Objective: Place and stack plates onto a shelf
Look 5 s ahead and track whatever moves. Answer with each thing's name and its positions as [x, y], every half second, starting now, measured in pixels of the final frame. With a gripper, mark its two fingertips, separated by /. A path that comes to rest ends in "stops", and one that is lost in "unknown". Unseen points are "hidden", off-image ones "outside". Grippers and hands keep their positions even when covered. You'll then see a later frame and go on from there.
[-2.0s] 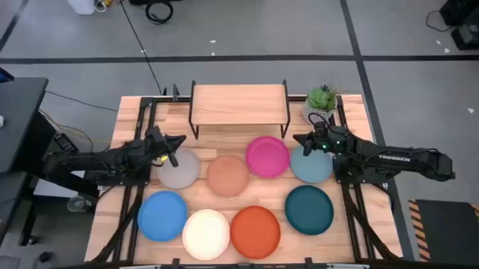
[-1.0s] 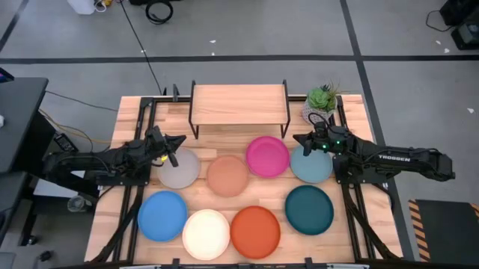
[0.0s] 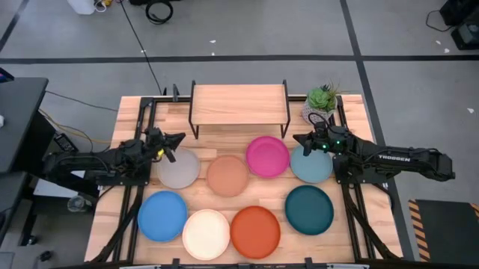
magenta plate: [268, 157] [268, 157] [268, 157] [268, 157] [268, 157] [268, 156] [268, 156] [257, 145] [254, 105] [258, 102] [260, 102]
robot's left gripper: [185, 133]/[185, 134] [182, 128]/[182, 128] [160, 113]/[159, 114] [172, 112]/[172, 112] [178, 116]/[179, 119] [178, 117]/[180, 120] [179, 118]/[180, 122] [179, 119]/[180, 123] [182, 119]/[183, 122] [192, 134]/[194, 142] [191, 167]/[192, 175]
robot's right gripper: [293, 136]/[293, 135] [293, 126]/[293, 126] [290, 144]/[290, 144] [283, 164]/[283, 164] [278, 180]/[276, 170] [277, 178]/[275, 172] [277, 176]/[276, 176] [270, 162]/[269, 161] [262, 126]/[262, 125] [265, 121]/[265, 120] [267, 121]/[267, 112]

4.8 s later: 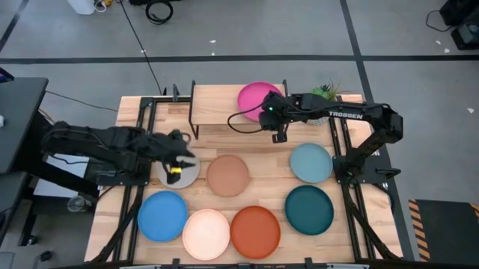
grey plate: [178, 168] [178, 168] [178, 168] [177, 168] [193, 158] [204, 90] [207, 102] [214, 105] stops
robot's left gripper: [195, 157]/[196, 165] [187, 172]/[190, 178] [191, 176]/[195, 181] [189, 179]/[192, 183] [195, 183]/[195, 184] [211, 111]/[211, 111] [200, 120]/[200, 120] [208, 121]/[208, 122] [212, 119]/[212, 120] [213, 118]/[212, 120] [211, 146]/[211, 151]
robot's right gripper: [266, 125]/[266, 119] [264, 114]/[267, 104] [262, 123]/[264, 114] [260, 127]/[261, 117] [259, 123]/[261, 113] [256, 117]/[258, 107] [256, 115]/[259, 106] [255, 117]/[258, 107] [255, 117]/[258, 108] [255, 120]/[257, 110] [260, 123]/[262, 113]

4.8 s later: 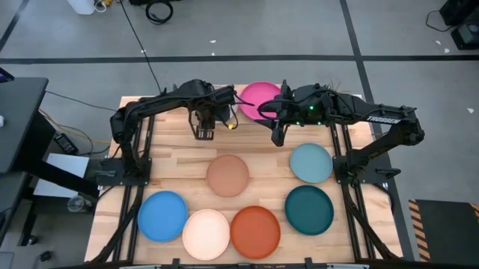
bright blue plate: [162, 216] [162, 216] [162, 216] [162, 216] [162, 218] [178, 190] [204, 140] [214, 110] [221, 99] [236, 96] [251, 92]
robot's left gripper: [211, 122]/[210, 127] [201, 176]/[200, 182] [184, 193]/[184, 198] [178, 192]/[175, 197] [176, 196]/[175, 197] [176, 192]/[175, 192] [200, 131]/[200, 132] [196, 91]/[196, 92] [196, 86]/[197, 86] [219, 74]/[219, 74] [239, 81]/[240, 81]
robot's right gripper: [255, 120]/[257, 111] [265, 123]/[267, 113] [261, 127]/[262, 117] [259, 129]/[260, 118] [259, 128]/[260, 118] [259, 127]/[260, 117] [259, 124]/[261, 114] [258, 123]/[259, 113] [257, 123]/[259, 112] [267, 113]/[270, 103] [274, 107]/[278, 97]

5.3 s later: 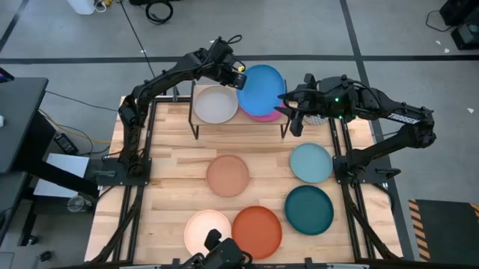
bright blue plate: [260, 90] [261, 96] stops
cream plate: [208, 235] [208, 235] [208, 235] [208, 235] [208, 235] [208, 235] [205, 234] [202, 232] [210, 200] [217, 128] [215, 102]
robot's left gripper: [240, 82]/[240, 83] [240, 80]/[243, 82] [229, 105]/[229, 112] [228, 167]/[225, 174] [209, 201]/[207, 208] [202, 206]/[203, 213] [201, 209]/[201, 215] [200, 213]/[200, 213] [199, 188]/[200, 188] [198, 105]/[199, 105] [201, 81]/[201, 82]

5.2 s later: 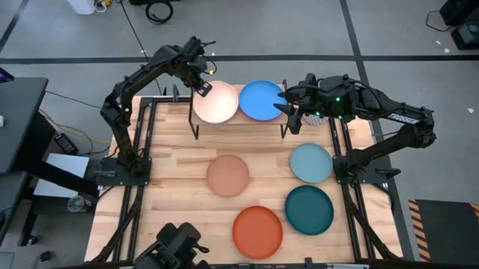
peach plate: [228, 176] [228, 176] [228, 176] [228, 176] [228, 176] [227, 175] [224, 161] [224, 111] [215, 102] stops
robot's left gripper: [200, 89]/[200, 89] [200, 85]/[205, 89] [222, 134]/[220, 141] [218, 186]/[214, 193] [218, 188]/[215, 195] [215, 187]/[214, 191] [218, 186]/[218, 186] [219, 128]/[219, 128] [214, 115]/[214, 116] [215, 121]/[215, 127] [219, 141]/[219, 146]
robot's right gripper: [274, 105]/[278, 95] [274, 105]/[278, 95] [272, 111]/[276, 102] [272, 117]/[275, 107] [271, 120]/[275, 111] [271, 122]/[275, 113] [271, 121]/[275, 112] [271, 118]/[274, 108] [271, 117]/[274, 108] [279, 132]/[282, 123] [278, 171]/[280, 162]

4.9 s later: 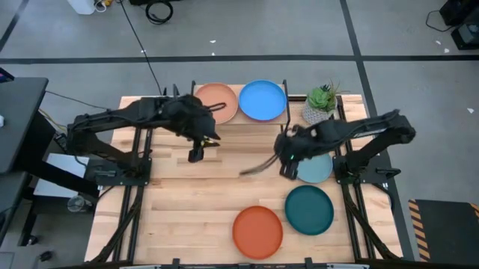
red-orange plate: [257, 232] [257, 232] [257, 232] [257, 232] [256, 189] [254, 136] [255, 111] [259, 105] [263, 99] stops
robot's left gripper: [219, 139]/[219, 145] [202, 145]/[202, 149] [189, 137]/[188, 140] [184, 140]/[183, 144] [173, 133]/[172, 137] [173, 128]/[172, 132] [190, 124]/[190, 128] [195, 126]/[195, 129] stops
robot's right gripper: [280, 161]/[283, 152] [260, 196]/[261, 187] [257, 210]/[258, 201] [259, 211]/[260, 204] [257, 198]/[257, 197] [264, 130]/[265, 129] [276, 92]/[277, 92] [281, 93]/[285, 92] [295, 104]/[301, 101] [295, 123]/[300, 119] [297, 159]/[302, 154]

